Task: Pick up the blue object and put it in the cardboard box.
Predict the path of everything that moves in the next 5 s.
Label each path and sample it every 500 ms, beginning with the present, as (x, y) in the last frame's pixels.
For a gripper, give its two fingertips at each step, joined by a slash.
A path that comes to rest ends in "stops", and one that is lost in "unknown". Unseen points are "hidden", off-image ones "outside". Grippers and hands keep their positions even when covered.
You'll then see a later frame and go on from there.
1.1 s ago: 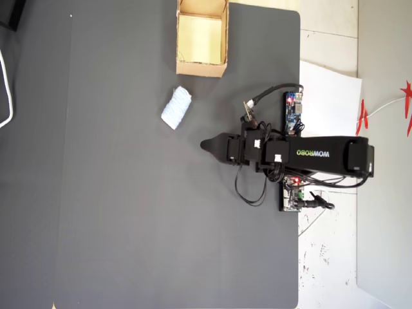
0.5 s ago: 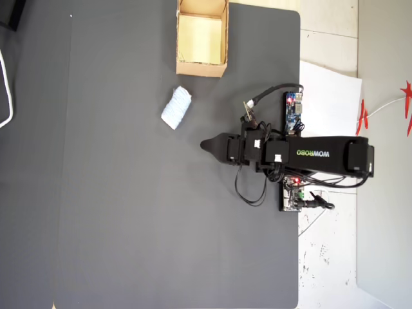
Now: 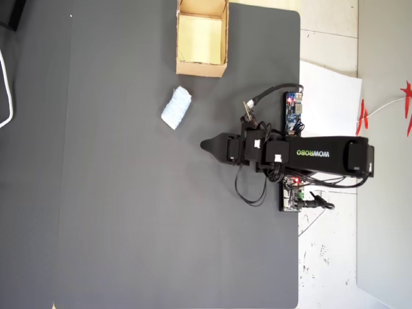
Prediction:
light blue spool of string: (176, 108) (176, 108) (176, 108) (176, 108) (176, 108) (176, 108) (175, 106) (172, 104) (173, 99) (187, 66) (203, 34)
gripper: (204, 146)/(214, 148) (204, 146)/(214, 148) (204, 146)/(213, 148) (204, 140)/(212, 147) (204, 130)/(211, 140) (193, 125)/(202, 136) (172, 97)/(182, 111) (168, 96)/(178, 109) (170, 100)/(175, 105) (184, 61)/(186, 68) (208, 31)/(210, 51)

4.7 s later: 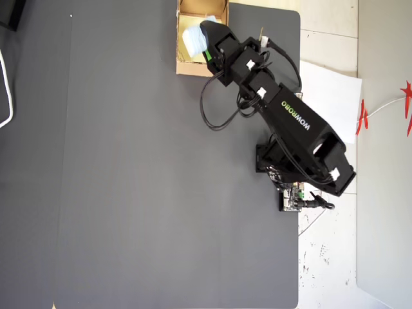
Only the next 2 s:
light blue spool of string: (200, 36) (205, 33) (208, 32) stops
gripper: (203, 29)/(203, 39) (207, 28)/(209, 49) (186, 89)/(192, 99) (199, 142)/(208, 145) (204, 149)/(213, 151)

